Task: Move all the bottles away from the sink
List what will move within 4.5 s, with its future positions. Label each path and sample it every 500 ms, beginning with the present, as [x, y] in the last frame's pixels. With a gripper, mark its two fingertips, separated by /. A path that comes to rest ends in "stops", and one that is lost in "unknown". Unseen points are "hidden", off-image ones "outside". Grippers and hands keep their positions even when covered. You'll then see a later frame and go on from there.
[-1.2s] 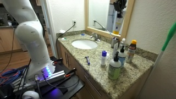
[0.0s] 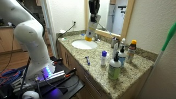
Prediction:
white lotion tube with yellow cap: [92, 28] [101, 39] [102, 43] [101, 49] [100, 54] [101, 56] [101, 58] [102, 60] stops
gripper: [93, 22]/[93, 22] [101, 33]/[101, 33] [102, 38]/[102, 38] [100, 47]/[101, 47] [100, 49]/[100, 48] [100, 48]/[100, 48] [100, 51]/[100, 51] [102, 55]/[103, 55] [102, 56]/[103, 56] [97, 58]/[103, 56]

